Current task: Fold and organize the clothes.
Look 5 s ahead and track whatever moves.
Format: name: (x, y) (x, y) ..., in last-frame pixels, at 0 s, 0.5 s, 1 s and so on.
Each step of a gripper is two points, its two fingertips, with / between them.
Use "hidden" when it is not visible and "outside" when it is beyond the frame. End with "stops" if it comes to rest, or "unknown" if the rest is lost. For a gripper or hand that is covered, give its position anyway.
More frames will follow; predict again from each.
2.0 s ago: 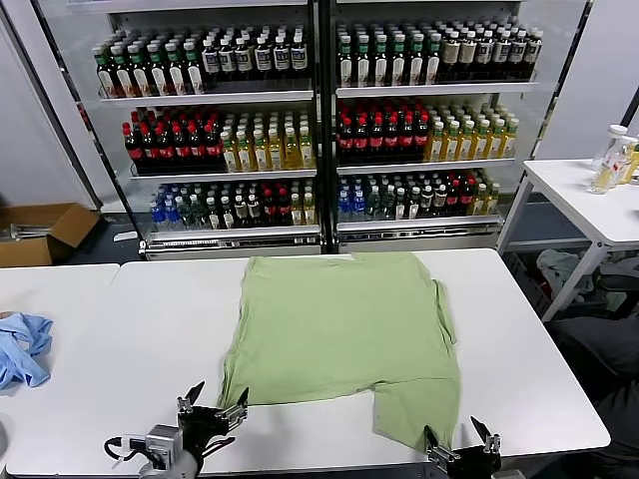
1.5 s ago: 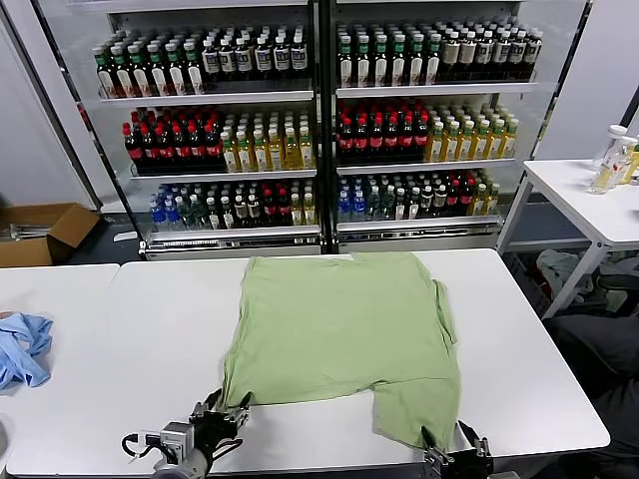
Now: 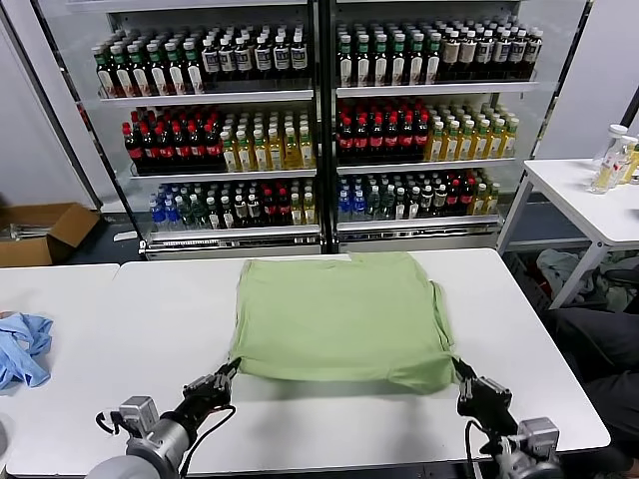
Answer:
light green polo shirt: (343, 321) (344, 311) (342, 308) (341, 306) (341, 306) (341, 306) (341, 307) (337, 316) (330, 330) (323, 346) (316, 361)
robot's left gripper: (236, 361)/(238, 361) (237, 338)/(239, 337) (244, 328)/(245, 328) (246, 327)/(251, 326) (231, 333)/(255, 330) (227, 340)/(254, 337) (237, 345)/(246, 344) (232, 349)/(234, 349) (205, 376)/(207, 376) (180, 414)/(185, 413) (155, 392)/(186, 388)
robot's right gripper: (462, 352)/(459, 353) (458, 316)/(455, 317) (448, 296)/(445, 297) (437, 287)/(427, 290) (456, 308)/(425, 315) (461, 331)/(430, 335) (446, 338)/(436, 339) (439, 346)/(436, 347) (431, 369)/(428, 370) (430, 388)/(423, 390) (442, 361)/(410, 371)

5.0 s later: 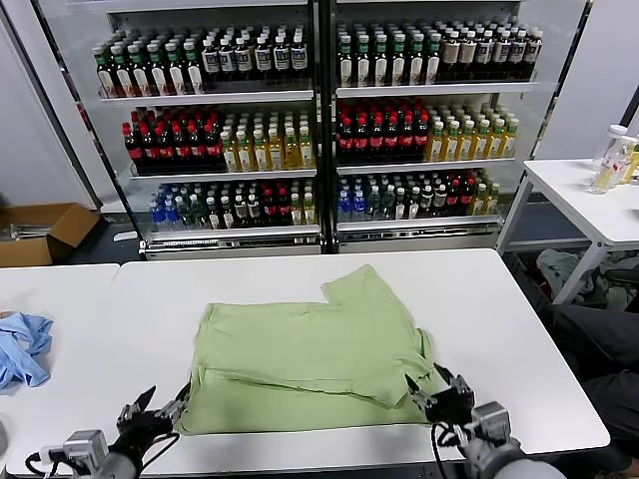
robot's left gripper: (155, 392)/(186, 388) (154, 348)/(195, 344) (171, 316)/(208, 314) (192, 304)/(226, 303) (208, 307)/(230, 306) (220, 310)/(223, 310) (216, 302)/(218, 302) (209, 302)/(211, 302) (211, 304)/(213, 304) stops
robot's right gripper: (442, 361)/(410, 371) (429, 306)/(394, 315) (415, 277)/(382, 283) (409, 268)/(378, 272) (394, 278)/(375, 281) (383, 281)/(380, 281) (386, 270)/(383, 270) (393, 270)/(388, 270) (399, 271)/(376, 273) (392, 280)/(370, 282) (380, 286)/(376, 286)

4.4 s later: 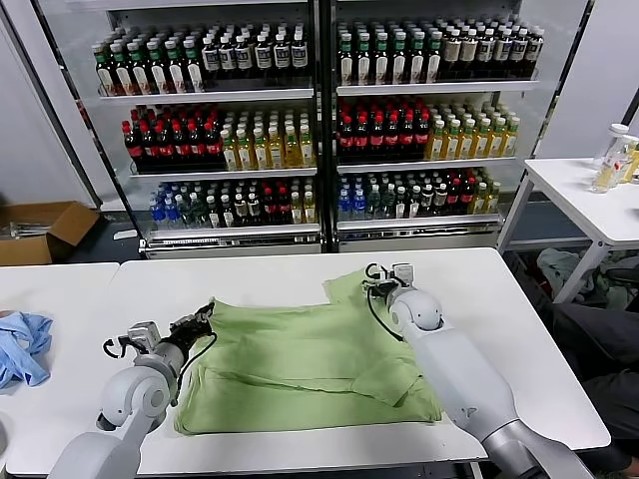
light green polo shirt: (316, 362) (315, 363) (315, 364) (314, 365) (314, 370) (315, 378) stops
robot's left gripper: (211, 304)/(212, 304) (213, 307)/(214, 307) (212, 308)/(213, 308) (205, 308)/(206, 308) (201, 322)/(203, 321) (198, 345)/(200, 345) (196, 351)/(204, 350) (184, 356)/(216, 355) (176, 368)/(217, 364) (175, 373)/(216, 367) (175, 375)/(216, 368)
robot's right gripper: (395, 279)/(368, 281) (383, 285)/(374, 285) (380, 283)/(378, 283) (390, 280)/(388, 280) (412, 303)/(410, 303) (428, 345)/(426, 345) (429, 351)/(418, 351) (444, 351)/(409, 350) (434, 341)/(398, 338) (410, 333)/(388, 328) (402, 334)/(398, 334)

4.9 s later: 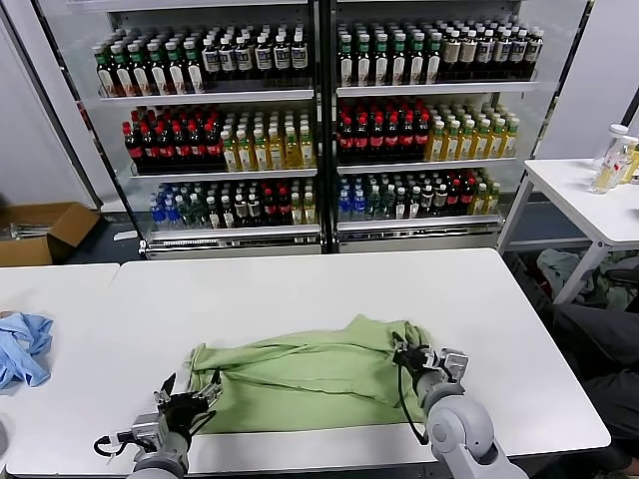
light green polo shirt: (316, 380) (321, 384) (326, 387) (328, 387) (330, 387) (329, 387) (288, 385) (206, 376) (201, 371) (220, 373) (238, 374)
robot's left gripper: (175, 374)/(216, 368) (175, 374)/(216, 368) (184, 370)/(224, 364) (195, 362)/(233, 355) (203, 367)/(234, 363) (220, 366)/(228, 365) (205, 364)/(207, 364) (101, 347)/(103, 345) (127, 316)/(128, 315) (219, 314)/(220, 312) (271, 333)/(276, 329)
robot's right gripper: (402, 334)/(396, 333) (411, 337)/(409, 337) (429, 348)/(417, 349) (454, 350)/(418, 354) (472, 347)/(430, 350) (483, 340)/(439, 343) (491, 332)/(446, 334) (486, 324)/(443, 327) (483, 325)/(440, 328) (482, 323)/(439, 326) (479, 320)/(437, 323)

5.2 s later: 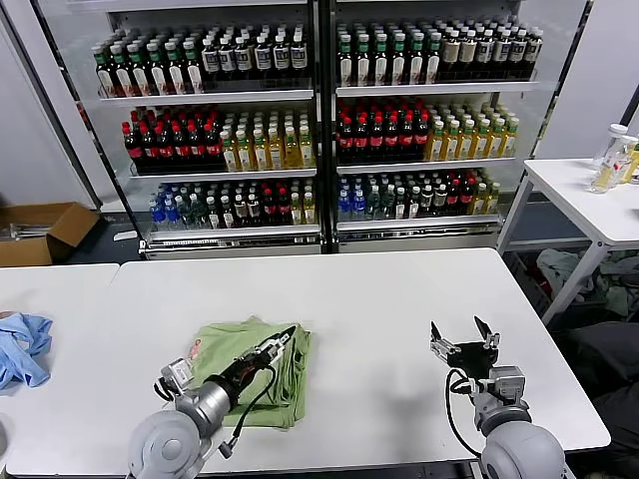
light green polo shirt: (246, 375) (246, 375) (246, 375) (240, 374) (226, 371) (212, 368) (181, 356) (167, 342) (230, 337) (260, 343) (272, 344)
robot's left gripper: (278, 335)/(289, 329) (224, 337)/(253, 327) (176, 349)/(211, 340) (187, 355)/(215, 347) (208, 358)/(214, 354) (200, 350)/(201, 349) (104, 309)/(105, 308) (167, 296)/(168, 295) (270, 311)/(271, 309) (320, 309)/(325, 305) (281, 305)/(302, 293)
robot's right gripper: (479, 320)/(437, 323) (478, 320)/(436, 323) (479, 322)/(437, 325) (482, 323)/(440, 325) (484, 323)/(441, 326) (487, 322)/(443, 324) (482, 318)/(439, 321) (480, 318)/(438, 322) (475, 313)/(433, 318) (470, 305)/(428, 311) (447, 306)/(408, 312)

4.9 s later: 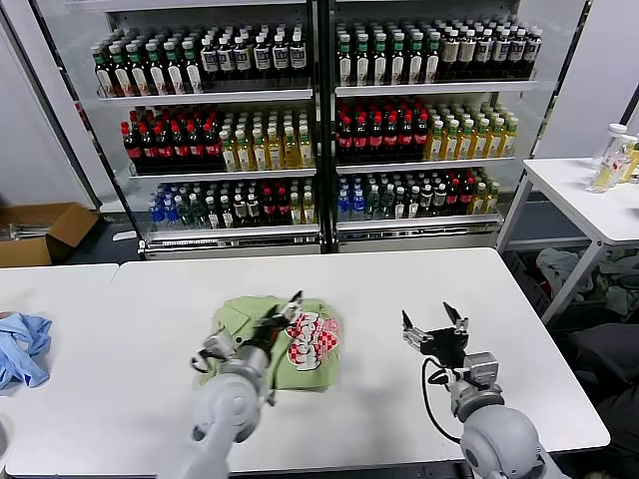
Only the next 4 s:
light green polo shirt: (272, 344) (272, 344) (272, 344) (270, 344) (290, 339) (310, 333) (326, 328) stops
robot's left gripper: (302, 305)/(320, 294) (199, 313)/(231, 300) (157, 323)/(193, 312) (150, 329)/(188, 318) (151, 334)/(189, 323) (160, 338)/(198, 328) (166, 338)/(206, 330) (168, 336)/(211, 333) (168, 341)/(213, 339)
robot's right gripper: (455, 304)/(414, 310) (395, 317)/(359, 322) (350, 316)/(316, 320) (330, 315)/(315, 317) (334, 311)/(332, 311) (375, 295)/(371, 296) (417, 288)/(391, 294) (449, 313)/(408, 320) (460, 316)/(417, 324)

